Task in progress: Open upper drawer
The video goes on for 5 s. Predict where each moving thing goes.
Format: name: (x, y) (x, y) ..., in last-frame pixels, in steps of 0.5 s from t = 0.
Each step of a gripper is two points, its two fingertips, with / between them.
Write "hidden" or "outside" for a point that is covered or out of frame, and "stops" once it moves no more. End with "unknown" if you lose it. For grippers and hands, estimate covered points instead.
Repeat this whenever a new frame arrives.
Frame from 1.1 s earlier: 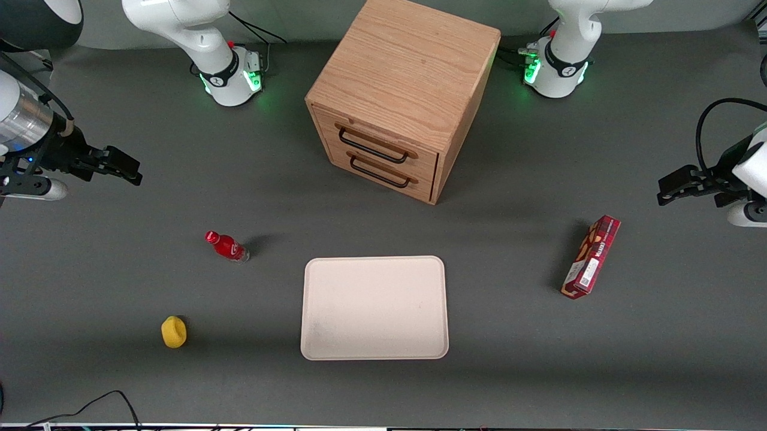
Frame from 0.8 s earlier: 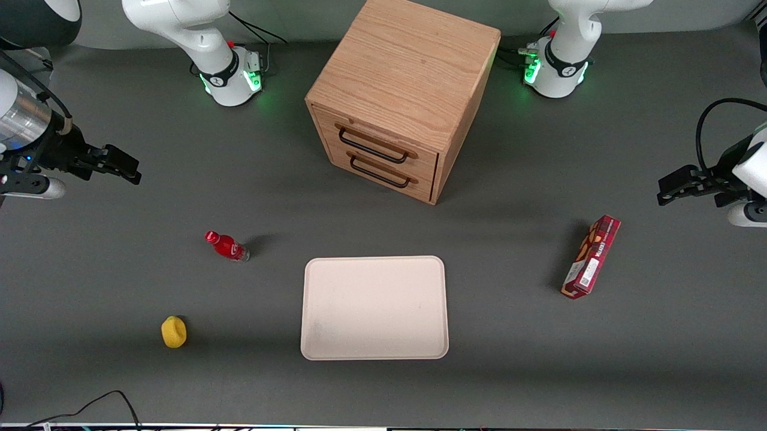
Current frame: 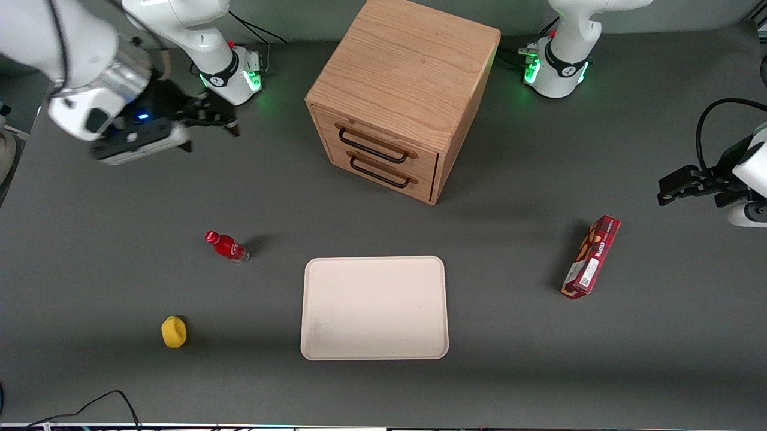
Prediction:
wooden upper drawer with black handle: (399, 97) (399, 97) (399, 97) (399, 97) (399, 98) (392, 112) (375, 147) (364, 168) (359, 177) (355, 185) (352, 189)
gripper: (195, 147)/(238, 132) (309, 159)/(334, 125) (349, 182)/(367, 149) (360, 179)/(376, 147) (361, 181)/(377, 150) (355, 200)/(373, 169) (335, 234)/(353, 204) (314, 259)/(332, 228) (289, 285)/(306, 251) (262, 299)/(285, 256) (197, 225)/(239, 191)

